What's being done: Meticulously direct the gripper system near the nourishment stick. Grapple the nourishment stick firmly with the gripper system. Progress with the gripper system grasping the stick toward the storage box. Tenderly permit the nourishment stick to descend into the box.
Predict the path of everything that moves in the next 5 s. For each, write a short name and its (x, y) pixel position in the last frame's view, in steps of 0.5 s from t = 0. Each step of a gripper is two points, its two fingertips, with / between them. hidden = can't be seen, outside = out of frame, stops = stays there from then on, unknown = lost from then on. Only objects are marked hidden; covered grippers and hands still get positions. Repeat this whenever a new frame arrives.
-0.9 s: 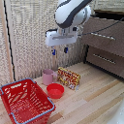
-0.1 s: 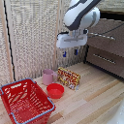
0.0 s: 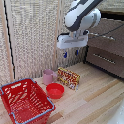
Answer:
yellow and red snack box: (69, 79) (69, 79) (69, 79) (69, 79) (69, 79) (70, 79) (72, 72) (75, 61) (78, 50) (71, 44) (58, 43)
gripper: (76, 55)/(66, 57) (75, 61)/(66, 63) (74, 66)/(66, 69) (75, 73)/(67, 75) (75, 75)/(69, 78) (74, 77)/(72, 78) (76, 70)/(74, 71) (80, 58)/(77, 58) (81, 46)/(79, 47) (74, 41)/(71, 41) (62, 40)/(59, 40)

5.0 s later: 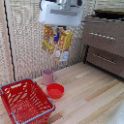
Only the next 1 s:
yellow and red snack box: (57, 43) (42, 54) (31, 68)
gripper: (61, 40)/(58, 40) (45, 49)/(42, 49) (34, 62)/(30, 63)

